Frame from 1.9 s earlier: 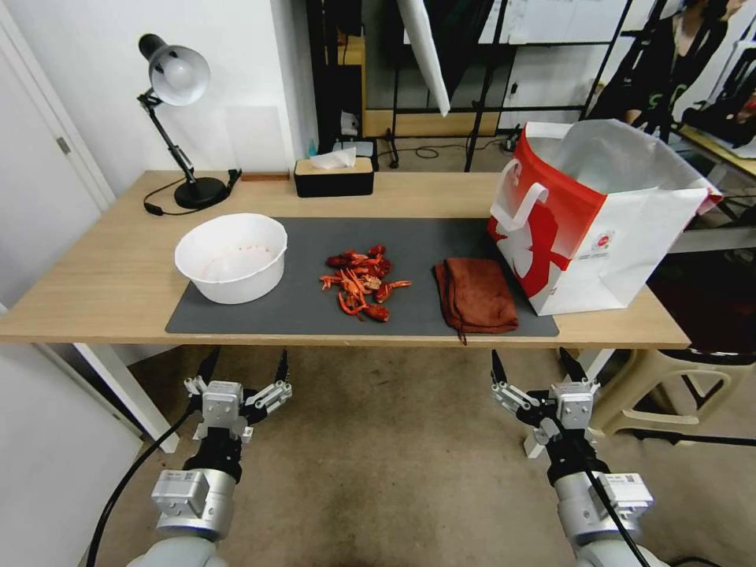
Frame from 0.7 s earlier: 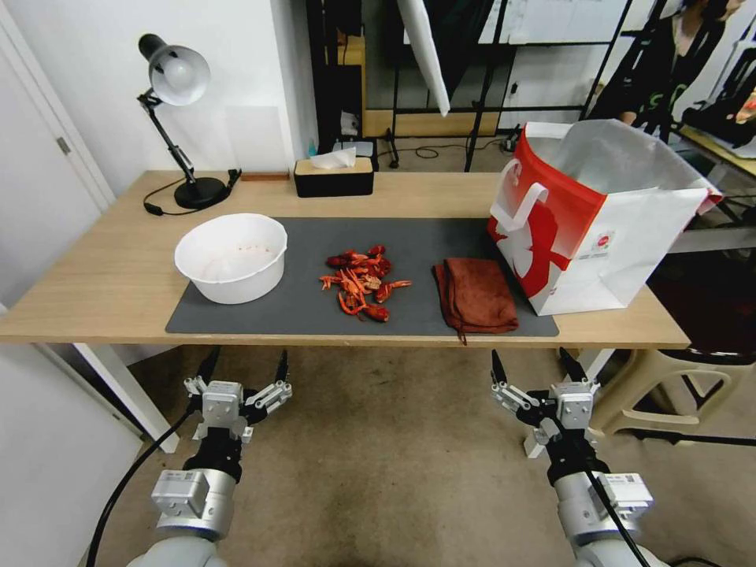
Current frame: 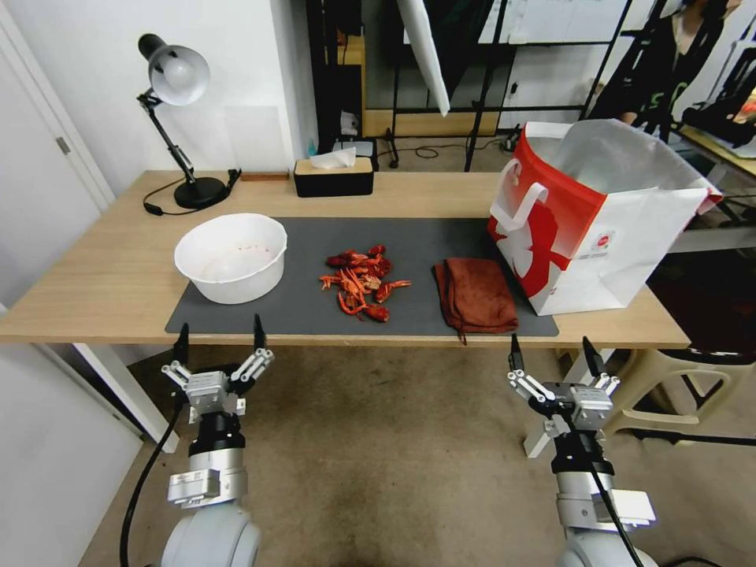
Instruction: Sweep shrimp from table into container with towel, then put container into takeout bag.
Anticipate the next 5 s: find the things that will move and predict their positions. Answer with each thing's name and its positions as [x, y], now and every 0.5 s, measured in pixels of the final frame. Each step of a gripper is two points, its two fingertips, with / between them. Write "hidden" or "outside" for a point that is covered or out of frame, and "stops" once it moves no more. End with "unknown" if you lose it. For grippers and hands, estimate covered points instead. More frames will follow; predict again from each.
robot's left gripper: [188, 327]/[255, 318] [164, 327]/[236, 316] [163, 309]/[233, 299] [154, 254]/[221, 256] [175, 230]/[235, 246] [180, 212]/[228, 245] [200, 231]/[232, 277] [222, 241]/[243, 290] [221, 241]/[237, 292] [219, 239]/[213, 290] [225, 254]/[204, 296]
robot's right gripper: [585, 339]/[516, 337] [612, 330]/[540, 323] [610, 334]/[538, 328] [605, 337]/[534, 331] [602, 337]/[532, 329] [604, 334]/[535, 327] [595, 327]/[528, 320] stops

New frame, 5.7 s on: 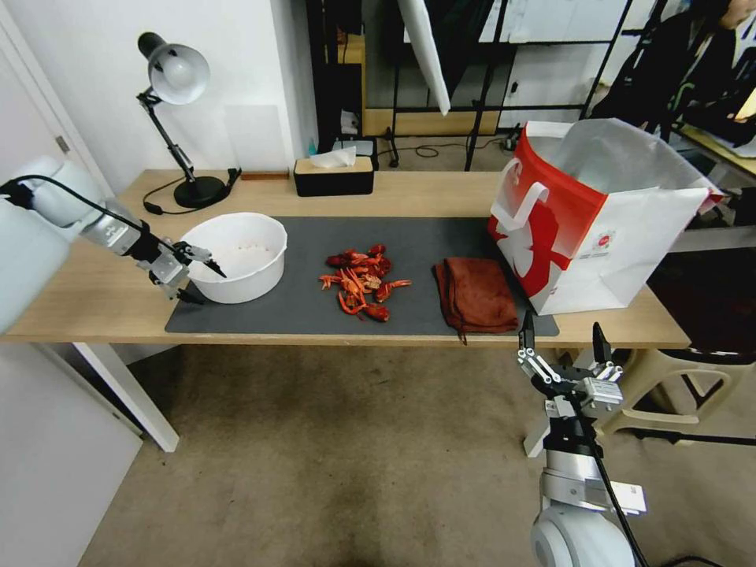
white plastic container: [232, 258] [237, 252] [243, 247] [248, 242] [299, 254] [306, 324] [308, 370] [322, 405] [339, 422] [351, 423] [356, 423]
robot's left gripper: [222, 274]/[199, 301] [218, 285]/[202, 301] [205, 288]/[205, 288] [213, 280]/[213, 280] [252, 290]/[252, 290] [248, 365]/[248, 365] [252, 396]/[251, 396] [266, 423]/[266, 423] [290, 447]/[290, 447] [303, 447]/[303, 447] [307, 446]/[307, 446]
robot's right gripper: [596, 325]/[531, 314] [598, 325]/[532, 313] [597, 325]/[532, 313] [601, 323]/[535, 310] [602, 322]/[536, 310] [603, 319]/[536, 308] [604, 317]/[537, 305] [609, 321]/[541, 309] [615, 322]/[545, 310] [617, 320]/[547, 309] [623, 318]/[552, 306]

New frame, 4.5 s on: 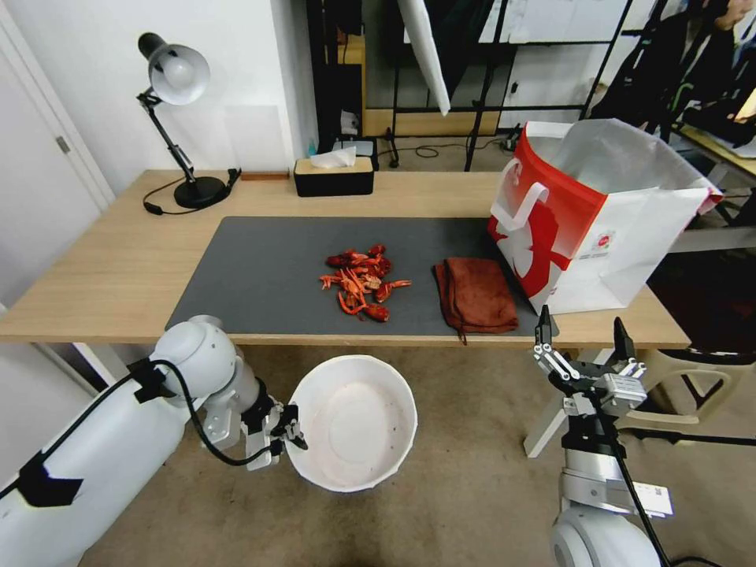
white plastic container: [351, 423] [356, 423] [371, 417] [382, 411] [385, 406] [378, 407] [371, 407] stops
robot's left gripper: [303, 447]/[303, 447] [307, 446]/[307, 446] [321, 443]/[320, 443] [326, 440]/[326, 440] [340, 428]/[339, 428] [328, 427]/[328, 427] stops
robot's right gripper: [617, 320]/[547, 309] [623, 318]/[552, 306] [618, 317]/[548, 306] [604, 297]/[537, 287] [604, 279]/[543, 268] [551, 275]/[497, 269] [531, 274]/[481, 267] [514, 278]/[465, 272] [502, 289]/[456, 282] [496, 291]/[451, 285] [487, 290]/[461, 287]

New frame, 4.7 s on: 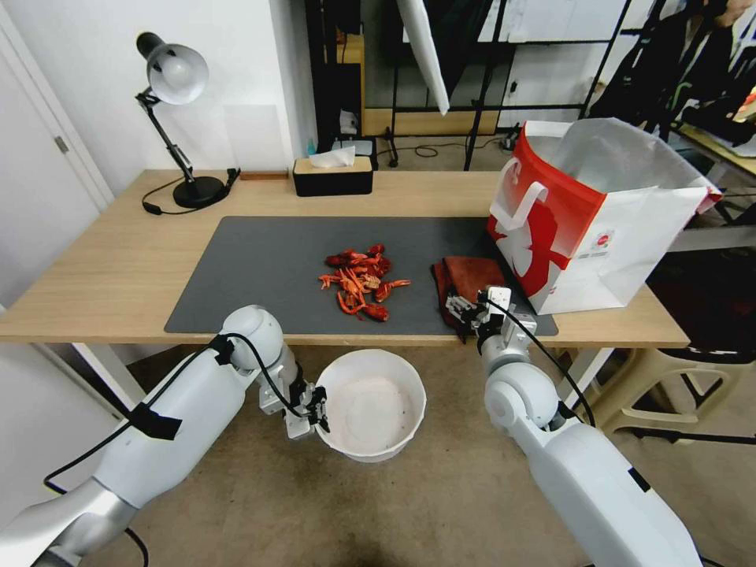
white plastic container: [370, 405] [370, 403] [369, 401] [366, 402] [363, 401] [359, 400] [353, 398] [351, 397] [348, 395] stops
reddish-brown towel: [475, 295] [472, 295] [469, 292] [469, 265] [468, 221] [439, 198] [410, 200] [396, 218] [390, 233] [387, 242] [384, 249]
robot's left gripper: [326, 429]/[326, 429] [328, 427]/[328, 427] [326, 425]/[326, 425] [323, 427]/[323, 427] [322, 427]/[322, 427] [317, 427]/[317, 427] [312, 424]/[312, 424] [309, 425]/[309, 425] [306, 423]/[305, 424] stops
robot's right gripper: [493, 291]/[453, 285] [483, 289]/[467, 287] [476, 289]/[475, 288] [472, 249]/[471, 249] [475, 224]/[474, 224] [436, 182]/[435, 182] [415, 186]/[414, 186] [399, 209]/[398, 209] [393, 229]/[392, 229] [392, 241]/[391, 242] [387, 250]/[386, 250]

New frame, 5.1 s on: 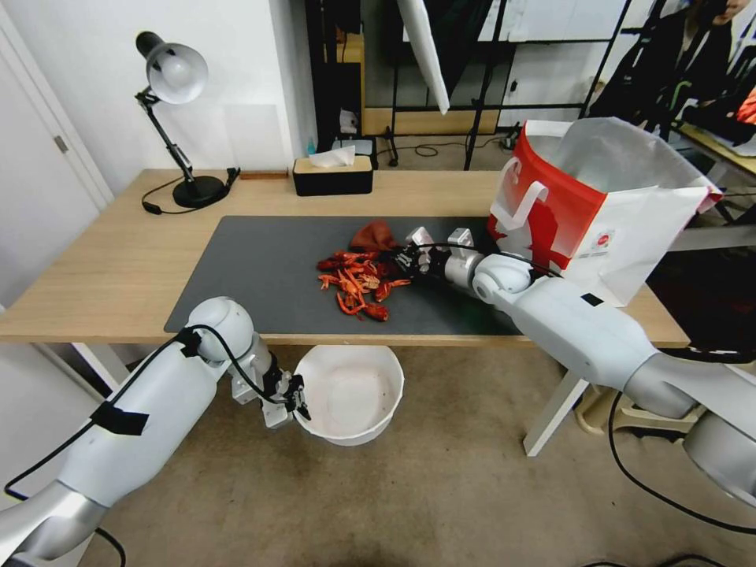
reddish-brown towel: [383, 250] [384, 260] [387, 272] [382, 279] [380, 287] [374, 294] [369, 302] [364, 311] [365, 313] [368, 313] [370, 303]
red shrimp pieces: [365, 288] [365, 292] [366, 296] [361, 306] [358, 314] [350, 328] [343, 353] [342, 384] [341, 391] stops
robot's right gripper: [386, 251]/[385, 252] [386, 258]/[386, 259] [390, 272]/[389, 272] [383, 281]/[383, 282] [384, 292]/[384, 293] [381, 299]/[380, 299] [376, 305]/[375, 306] [372, 314]/[371, 315] [369, 319]/[368, 320] [371, 326]/[370, 327] [377, 296]/[376, 297]

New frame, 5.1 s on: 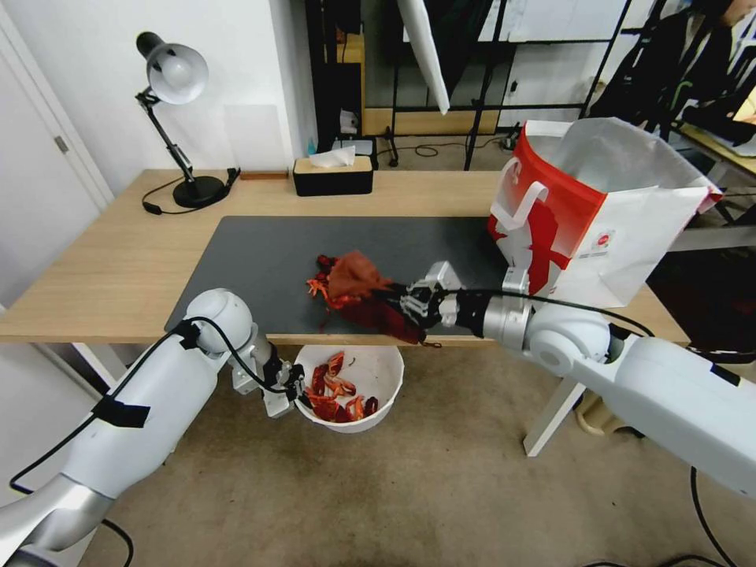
white plastic container: [347, 379] [346, 377] [333, 373] [329, 372] [324, 371] [320, 370] [321, 368] [321, 365] [317, 363] [313, 363] [310, 363]
reddish-brown towel: [370, 298] [379, 230] [360, 208] [353, 217] [345, 225] [338, 234] [337, 244] [336, 254] [328, 266] [324, 277] [320, 288]
red shrimp pieces: [339, 393] [337, 391] [325, 389] [320, 386] [315, 384] [311, 382] [312, 380] [311, 378] [308, 376] [304, 375] [300, 375]
red shrimp pieces: [327, 275] [327, 275] [327, 275] [327, 275] [327, 275] [327, 275] [327, 276] [325, 280] [321, 291] [317, 303] [313, 316]
robot's left gripper: [308, 406]/[308, 406] [307, 404]/[307, 404] [296, 402]/[296, 402] [288, 401]/[288, 401] [283, 399]/[283, 399] [281, 397]/[281, 398] [283, 397]/[283, 397] [282, 394]/[282, 395] [282, 392]/[282, 392] [281, 392]/[280, 392] [274, 391]/[274, 391]
robot's right gripper: [379, 289]/[378, 289] [391, 218]/[391, 219] [367, 195]/[366, 196] [359, 201]/[359, 202] [351, 212]/[351, 213] [345, 230]/[345, 231] [344, 245]/[344, 246] [343, 255]/[343, 255] [337, 269]/[336, 270] [335, 279]/[334, 280] [329, 290]/[329, 291]

